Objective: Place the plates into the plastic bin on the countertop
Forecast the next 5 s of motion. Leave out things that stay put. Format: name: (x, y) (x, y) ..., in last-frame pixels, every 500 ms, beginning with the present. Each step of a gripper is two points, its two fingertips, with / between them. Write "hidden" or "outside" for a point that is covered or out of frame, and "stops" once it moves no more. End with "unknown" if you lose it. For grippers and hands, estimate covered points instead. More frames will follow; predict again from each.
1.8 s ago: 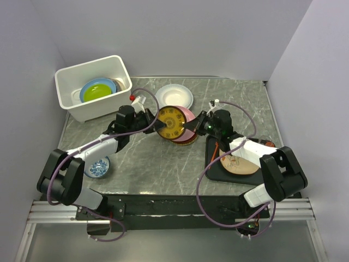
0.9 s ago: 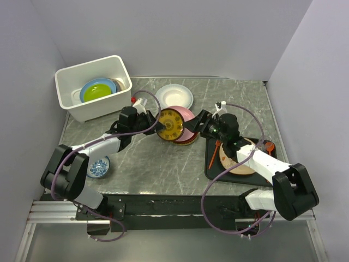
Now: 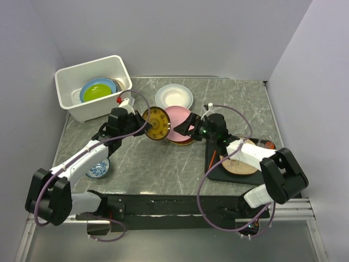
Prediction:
yellow patterned plate: (156, 123) (160, 113) (143, 103) (124, 92) (120, 88) (105, 81) (104, 81) (101, 81) (97, 82) (100, 89) (100, 91)
robot's left gripper: (150, 126)/(151, 126) (154, 116)/(155, 116) (135, 108)/(135, 107) (119, 96)/(120, 95) (116, 93)/(116, 92) (102, 86)/(103, 85) (102, 87)/(102, 86) (98, 87)/(98, 86) (94, 87)/(95, 86) (95, 93)/(98, 87) (90, 94)/(97, 80)
robot's right gripper: (174, 128)/(185, 133) (185, 134)/(197, 138) (181, 135)/(193, 139) (180, 136)/(191, 140) (184, 137)/(196, 141) (181, 136)/(193, 139) (183, 137)/(196, 141) (185, 139)/(197, 142) (182, 140)/(194, 143) (181, 138)/(193, 141) (181, 137)/(194, 140)

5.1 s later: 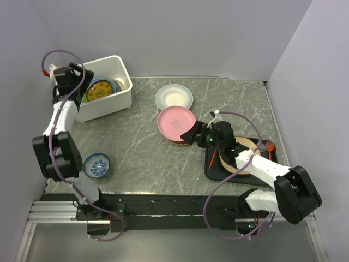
pink plate: (177, 123) (177, 123) (177, 123) (177, 123) (177, 123) (177, 123) (177, 124) (177, 125) (174, 121) (167, 115) (158, 105)
robot's left gripper: (85, 87)/(92, 72) (101, 73)/(111, 62) (136, 97)/(149, 92) (146, 114)/(159, 111) (153, 124)/(164, 122) (156, 129)/(165, 127) (161, 128)/(162, 128) (161, 128)/(161, 128) (158, 123)/(158, 123) (149, 120)/(149, 120) (140, 112)/(140, 112)
robot's right gripper: (181, 136)/(194, 139) (182, 136)/(195, 139) (184, 136)/(197, 139) (184, 136)/(196, 140) (185, 139)/(197, 143) (184, 139)/(196, 143) (184, 140)/(196, 144) (184, 139)/(197, 143) (184, 139)/(196, 143) (189, 137)/(202, 142) (189, 140)/(202, 145)

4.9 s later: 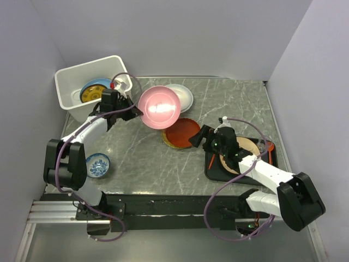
pink plate: (159, 107) (153, 99) (149, 93) (137, 86) (124, 80) (114, 77) (104, 76) (95, 78) (88, 80) (91, 87) (92, 89)
robot's left gripper: (142, 113)/(143, 113) (136, 107)/(136, 107) (133, 102)/(133, 102) (123, 99)/(123, 99) (110, 95)/(110, 95) (101, 93)/(101, 93) (93, 93)/(93, 93) (86, 95)/(86, 95) (79, 98)/(79, 98) (81, 96)/(82, 93) (79, 95)/(83, 81)

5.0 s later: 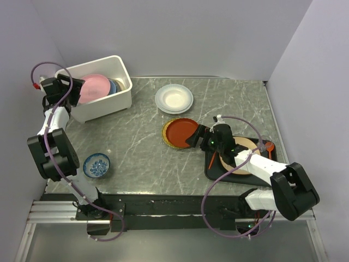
red scalloped plate: (182, 133) (182, 133) (182, 133) (182, 134) (182, 136) (183, 132) (183, 130) (183, 129) (183, 126) (176, 118) (161, 101)
robot's left gripper: (79, 95)/(83, 81) (91, 90)/(97, 77) (123, 85)/(133, 77) (139, 100)/(151, 95) (149, 114)/(161, 110) (152, 121)/(163, 119) (163, 127)/(172, 128) (172, 131)/(173, 131) (172, 127)/(173, 127) (167, 122)/(168, 123) (151, 104)/(151, 104)
robot's right gripper: (186, 140)/(200, 145) (188, 140)/(201, 144) (189, 141)/(201, 146) (192, 141)/(198, 144) (198, 141)/(198, 141) (199, 137)/(199, 137) (199, 136)/(199, 136) (195, 133)/(201, 137) (194, 131)/(206, 137) (196, 131)/(208, 137) (194, 134)/(207, 139)

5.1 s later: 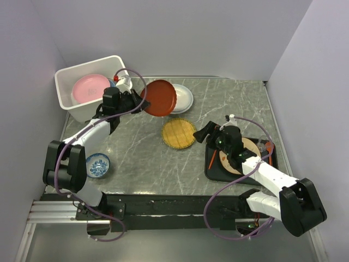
red scalloped plate: (159, 98) (148, 91) (138, 86) (128, 81) (118, 81) (109, 82) (101, 81) (97, 80) (97, 81) (96, 87) (94, 88)
robot's left gripper: (149, 103)/(150, 103) (139, 97)/(139, 97) (130, 94)/(130, 94) (119, 91)/(120, 90) (112, 90)/(113, 90) (104, 92)/(104, 92) (97, 91)/(97, 90) (93, 89)/(93, 88) (92, 90)/(93, 88) (85, 91)/(90, 79) (75, 92)/(81, 78)

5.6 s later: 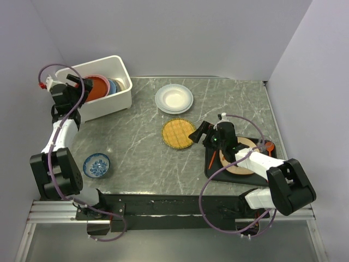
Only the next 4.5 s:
robot's left gripper: (84, 94)/(92, 80) (109, 92)/(120, 82) (125, 104)/(136, 97) (138, 119)/(150, 113) (144, 121)/(156, 115) (143, 121)/(155, 116) (141, 122)/(154, 118) (140, 119)/(153, 116) (146, 127)/(158, 126) (154, 131)/(162, 129)
robot's right gripper: (190, 136)/(202, 141) (189, 138)/(201, 144) (188, 138)/(200, 145) (185, 136)/(197, 143) (184, 131)/(194, 138) (188, 134)/(188, 134) (191, 138)/(191, 138) (192, 137)/(192, 137) (191, 132)/(191, 132) (192, 132)/(192, 132)

